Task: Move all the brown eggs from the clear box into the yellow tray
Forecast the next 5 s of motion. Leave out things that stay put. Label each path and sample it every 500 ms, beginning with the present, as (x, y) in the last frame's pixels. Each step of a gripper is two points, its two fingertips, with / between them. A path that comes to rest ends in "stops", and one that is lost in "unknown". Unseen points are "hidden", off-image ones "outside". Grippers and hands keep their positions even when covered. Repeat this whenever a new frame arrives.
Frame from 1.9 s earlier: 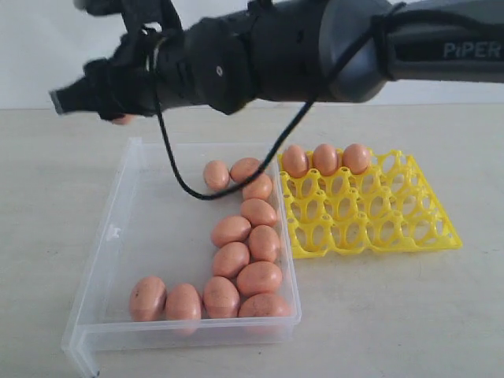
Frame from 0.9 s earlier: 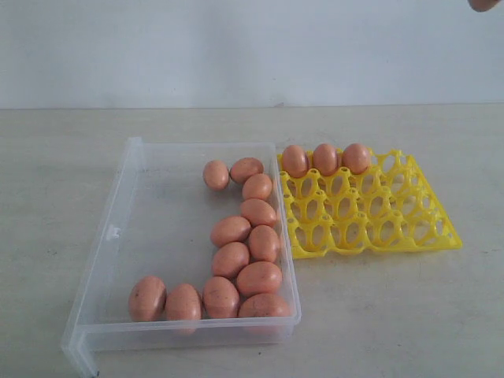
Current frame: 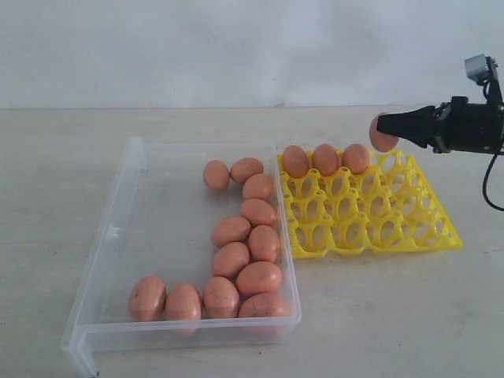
brown egg: (383, 132) (386, 149) (387, 149) (387, 157) stops
brown egg: (231, 231) (231, 231) (231, 231) (231, 231) (231, 231) (231, 231) (231, 231) (231, 231) (231, 230) (228, 213) (182, 143)
robot's right gripper: (385, 121)/(396, 122) (378, 145)/(393, 139) (379, 144)/(395, 136) (377, 135)/(396, 129) outside outside (206, 154)/(206, 154) (221, 235)/(222, 204) (226, 240)/(225, 209) (220, 236)/(226, 208) (156, 146)/(173, 120)

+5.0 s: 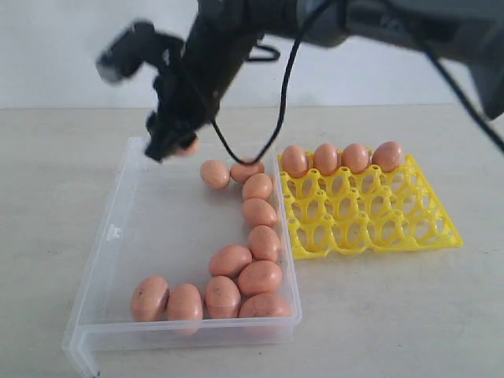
brown egg: (182, 143) hidden hidden hidden (239, 54) (267, 101) (294, 147) (300, 168) (299, 180) stops
robot's right gripper: (167, 167)/(183, 140) outside outside outside (269, 65)/(307, 58) (365, 89)/(377, 90) (293, 163)/(309, 148) (286, 171)/(301, 156) (285, 170)/(301, 153) (284, 160)/(304, 143) (201, 118)/(201, 118)

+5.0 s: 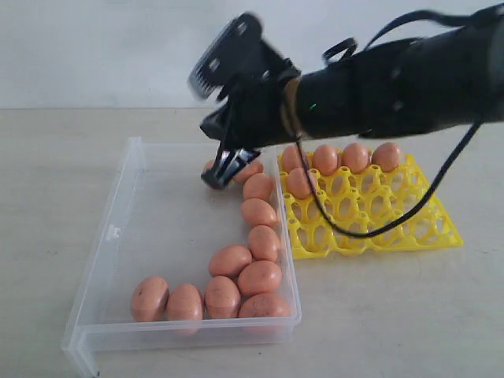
brown egg: (230, 261) (230, 261) (230, 261) hidden hidden (171, 138) hidden hidden (350, 143) (341, 149) (334, 168)
robot's right gripper: (201, 118)/(201, 118) (200, 232)/(200, 219) (222, 263)/(218, 228) (223, 276)/(217, 232) (220, 285)/(221, 250) (140, 141)/(160, 107) (247, 100)/(284, 104) (391, 24)/(408, 34) (343, 141)/(364, 132) (321, 153)/(341, 141) (316, 169)/(335, 158)

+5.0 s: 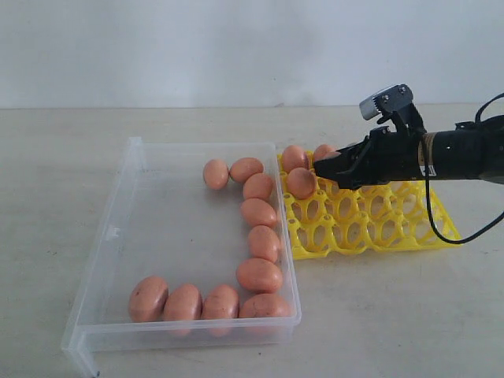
brown egg: (334, 168) (332, 164) (334, 179) stops
brown egg: (216, 175) (216, 175) (216, 175) (216, 175) (216, 175) (216, 175) (216, 174) (216, 173) (217, 178) (206, 168) (242, 129)
robot's right gripper: (316, 169)/(335, 158) (313, 163)/(332, 153) (311, 157)/(333, 147) (309, 152)/(331, 154) (145, 94)/(190, 94) (186, 115)/(220, 82) (182, 156)/(219, 150) (198, 162)/(230, 154) (204, 173)/(232, 165) (185, 173)/(215, 166) (91, 118)/(131, 96)

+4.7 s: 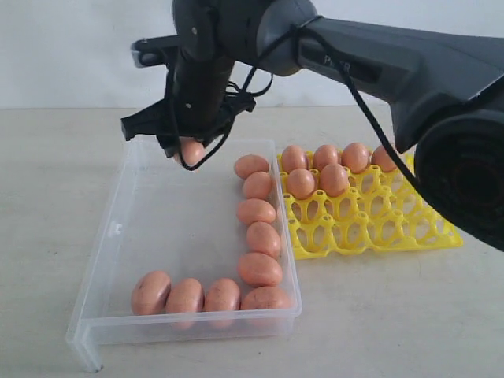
brown egg: (189, 150) (289, 112) (368, 91) (363, 142) (360, 173) (362, 171) (363, 171) (363, 177) stops
robot's right gripper: (169, 154)/(202, 145) (105, 65)/(151, 54) (383, 75)/(402, 80) (364, 165)/(380, 159) (344, 172)/(363, 160) (349, 170)/(369, 158) (346, 164)/(371, 152) (344, 132)/(369, 125) (197, 116)/(197, 115) (271, 176)/(271, 176) (250, 226)/(262, 192)

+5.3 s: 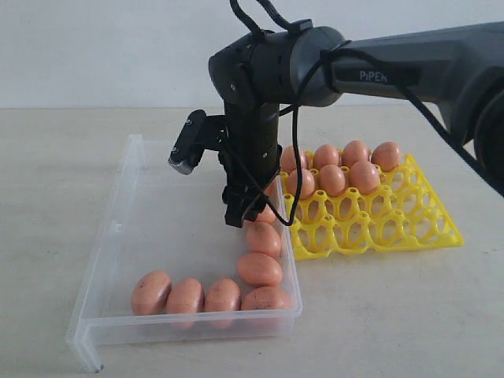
brown egg: (256, 212) (255, 210) (243, 195) (235, 122) (406, 42) (435, 131) (397, 160) (399, 166) (400, 171) (397, 175) (397, 176)
robot's right gripper: (249, 218)/(260, 183) (244, 223)/(254, 189) (237, 217)/(248, 191) (158, 122)/(186, 106) (413, 5)/(431, 22) (428, 112)/(447, 111) (386, 149)/(409, 144) (386, 155)/(408, 149) (389, 160)/(412, 154) (388, 141)/(417, 139) (390, 88)/(391, 88)

